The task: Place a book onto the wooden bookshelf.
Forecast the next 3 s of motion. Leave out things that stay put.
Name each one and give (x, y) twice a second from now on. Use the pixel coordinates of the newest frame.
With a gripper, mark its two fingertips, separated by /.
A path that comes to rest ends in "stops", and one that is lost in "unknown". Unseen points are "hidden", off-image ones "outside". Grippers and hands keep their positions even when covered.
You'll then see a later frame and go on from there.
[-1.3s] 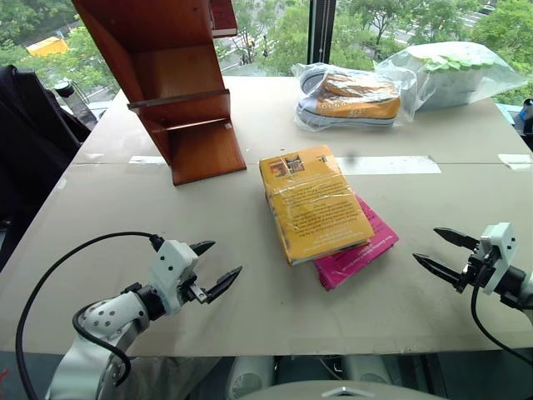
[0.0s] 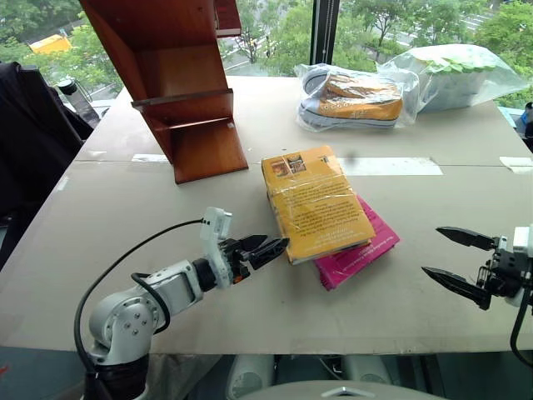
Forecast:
yellow book: (316, 204) (320, 202) (316, 156) (275, 99) (214, 54) (190, 68) (186, 74)
left gripper: (268, 237)/(289, 240) (291, 235)/(301, 228) (294, 203)/(301, 195) (248, 140)/(252, 129) (173, 69)/(174, 54) (150, 77)/(149, 61) (147, 92)/(135, 68)
right gripper: (436, 229)/(421, 267) (436, 227)/(423, 270) (441, 203)/(426, 244) (433, 160)/(418, 198) (416, 116)/(404, 150) (405, 111)/(393, 142) (404, 111)/(392, 142)

